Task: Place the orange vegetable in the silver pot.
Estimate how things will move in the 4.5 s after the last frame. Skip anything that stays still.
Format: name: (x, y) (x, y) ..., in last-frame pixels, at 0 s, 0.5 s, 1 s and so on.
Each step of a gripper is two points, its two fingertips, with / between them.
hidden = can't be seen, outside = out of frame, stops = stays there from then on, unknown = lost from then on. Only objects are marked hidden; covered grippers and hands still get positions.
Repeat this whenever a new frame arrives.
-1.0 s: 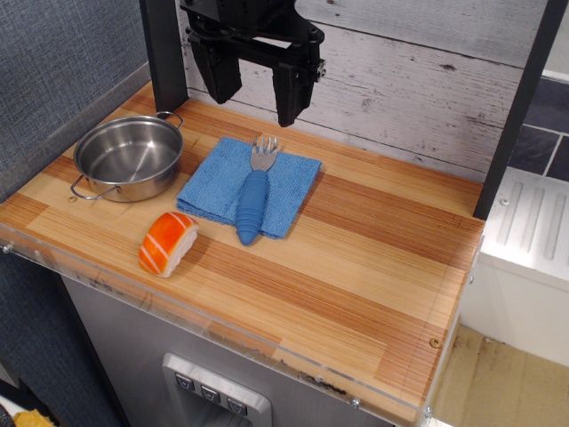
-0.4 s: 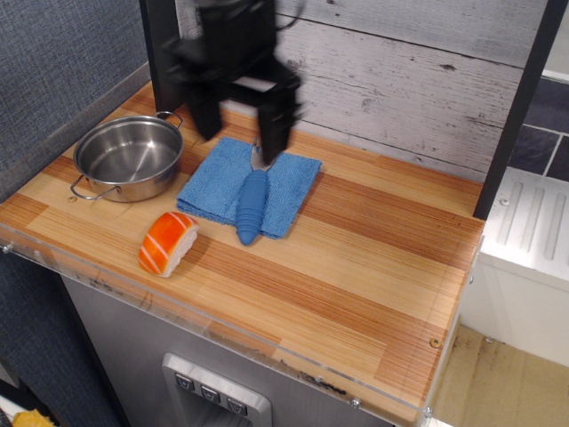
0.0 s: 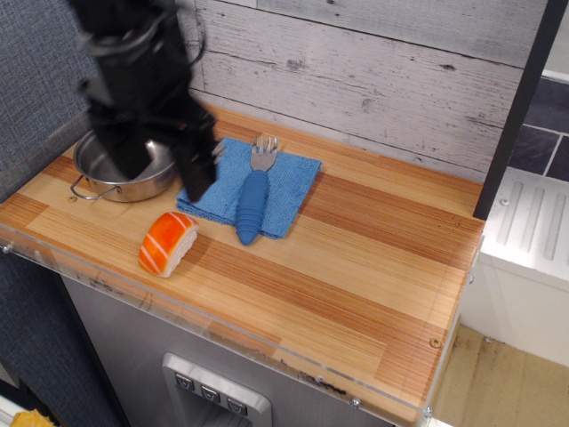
orange salmon sushi toy: (168, 244) (168, 244) (165, 244) (129, 167) (92, 91) (121, 141) (145, 172) stops
black robot gripper: (133, 175)/(196, 198) (128, 236)/(184, 260) (137, 253)/(178, 270) (104, 177)/(146, 192) (72, 102)/(115, 113) (102, 153)/(143, 160) (124, 153)/(176, 163) (184, 68)/(252, 73) (233, 50)/(293, 60) (228, 44)/(285, 54)

